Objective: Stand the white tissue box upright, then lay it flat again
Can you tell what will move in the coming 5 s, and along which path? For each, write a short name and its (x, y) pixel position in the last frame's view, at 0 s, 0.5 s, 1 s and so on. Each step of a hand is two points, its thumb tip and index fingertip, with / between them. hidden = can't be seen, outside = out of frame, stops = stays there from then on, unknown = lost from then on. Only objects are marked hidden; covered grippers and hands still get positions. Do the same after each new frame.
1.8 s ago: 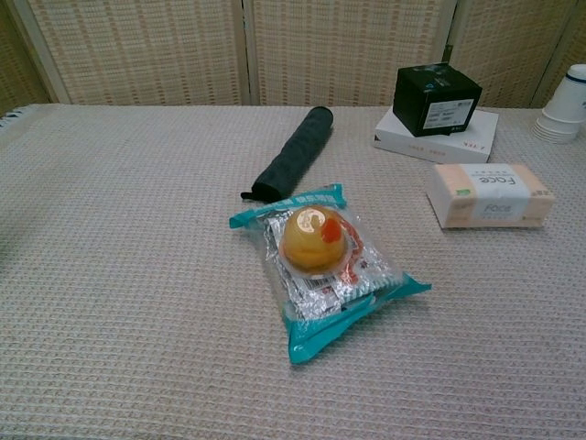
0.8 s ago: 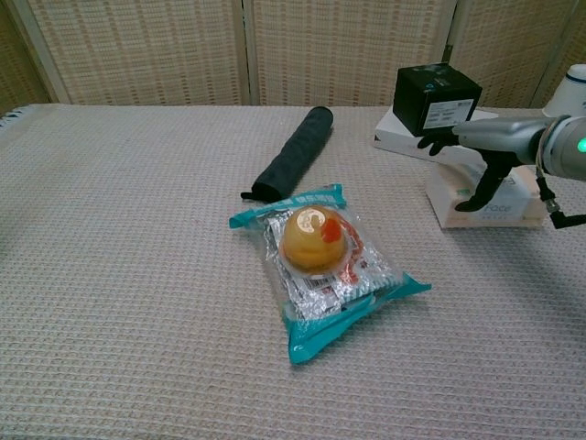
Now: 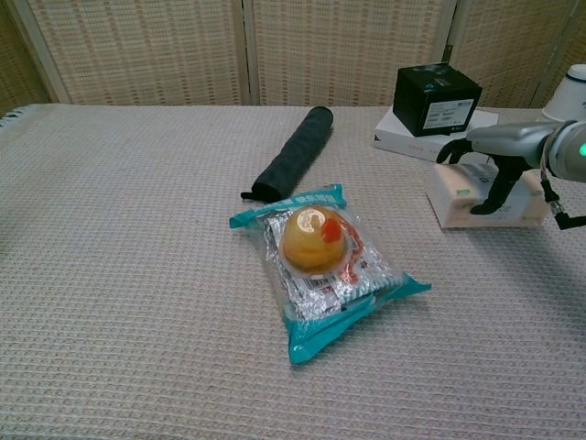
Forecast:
white and peach tissue pack: (490, 195) (489, 194) (469, 169) (462, 146) (451, 181) (469, 185) (485, 193) (487, 194) (490, 195) stops
right robot hand: (471, 211)/(438, 162) (466, 204)/(441, 163) (455, 168)/(441, 125) (470, 126)/(465, 90) (459, 167)/(451, 129) (483, 173)/(471, 132) (507, 186)/(490, 141) (508, 190)/(484, 134) (526, 184)/(490, 99) (539, 178)/(489, 70) (527, 178)/(463, 84)

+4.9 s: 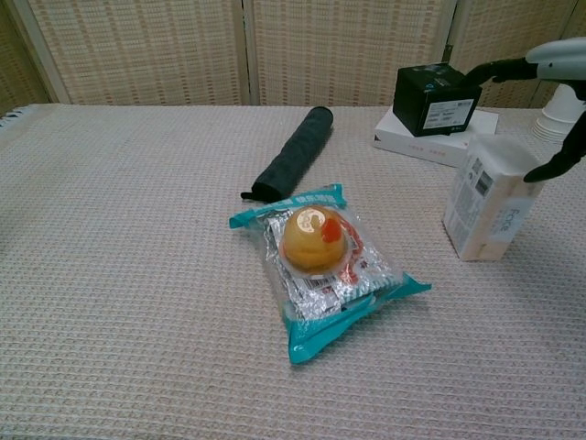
white and peach tissue pack: (492, 195) (492, 195) (492, 195) (492, 195) (492, 195) (494, 186) (472, 157) (458, 177) (448, 192) (468, 202) (473, 204)
right robot hand: (525, 180)/(459, 83) (534, 176)/(475, 90) (529, 190)/(473, 108) (532, 196)/(477, 119) (525, 198)/(478, 136) (519, 182)/(491, 128) (506, 158)/(498, 103) (492, 182)/(492, 133) (484, 204)/(481, 154) (503, 223)/(490, 170) (517, 221)/(498, 145)

